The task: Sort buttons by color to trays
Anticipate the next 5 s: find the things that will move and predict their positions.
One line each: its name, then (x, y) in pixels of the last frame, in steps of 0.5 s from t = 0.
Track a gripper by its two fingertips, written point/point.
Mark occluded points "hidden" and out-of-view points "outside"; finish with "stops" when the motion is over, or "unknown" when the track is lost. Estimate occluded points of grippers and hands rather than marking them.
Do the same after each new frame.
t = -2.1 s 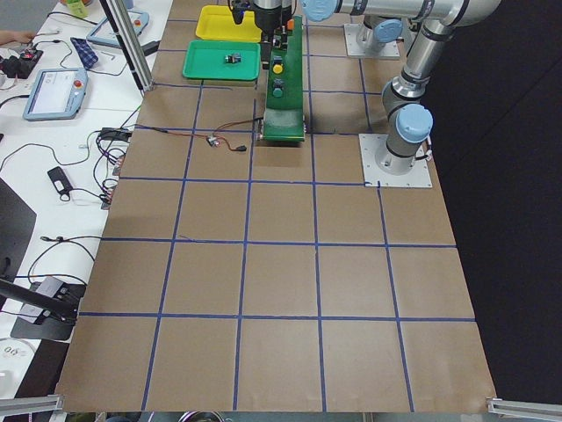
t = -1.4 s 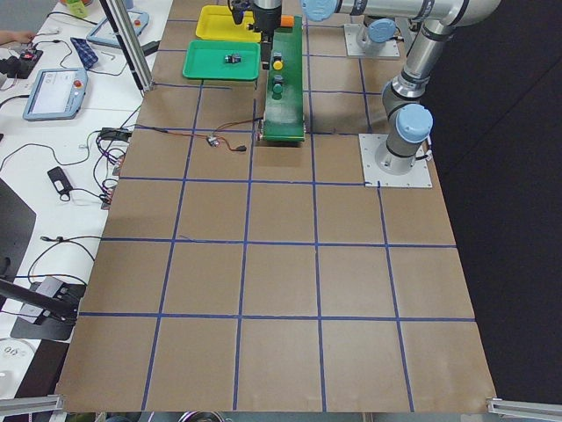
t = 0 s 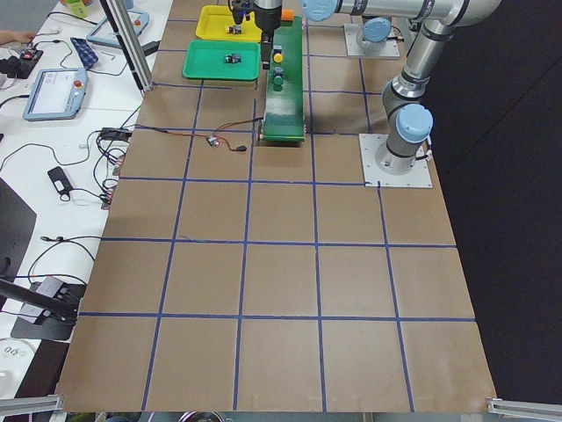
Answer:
yellow push button: (278, 55) (278, 52) (278, 50) (278, 47) (279, 45) (279, 43) (279, 40) (267, 36) (250, 31) (239, 27) (246, 26)
green push button: (278, 76) (278, 73) (278, 71) (278, 68) (279, 66) (279, 64) (279, 61) (279, 59) (279, 56) (278, 53) (279, 50)
robot's right gripper: (248, 23)/(244, 14) (275, 27)/(268, 18) (287, 31)/(277, 23) (290, 28)/(273, 26) (287, 31)/(269, 31) (283, 38)/(265, 37) (283, 43)/(269, 42) (280, 40)/(271, 40) (266, 33)/(257, 32) (244, 24)/(235, 23) (243, 18)/(235, 17)

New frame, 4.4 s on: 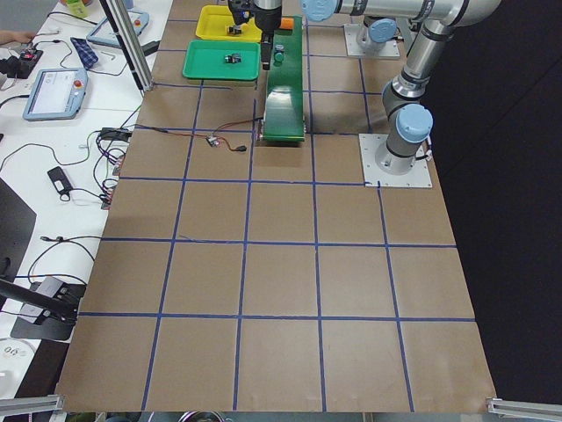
yellow push button: (237, 27) (245, 27) (252, 26) stops
green push button: (278, 54) (279, 51) (279, 48) (279, 45) (279, 43) (279, 40) (279, 38) (268, 37) (244, 35) (235, 41) (227, 46)
robot's right gripper: (248, 27)/(239, 25) (242, 18)/(234, 17) (248, 18)/(235, 17) (260, 21)/(244, 20) (279, 30)/(262, 29) (288, 36)/(272, 35) (284, 38)/(276, 38) (278, 36)/(270, 35) (248, 33)/(239, 32) (237, 33)/(224, 31) (243, 27)/(223, 23)

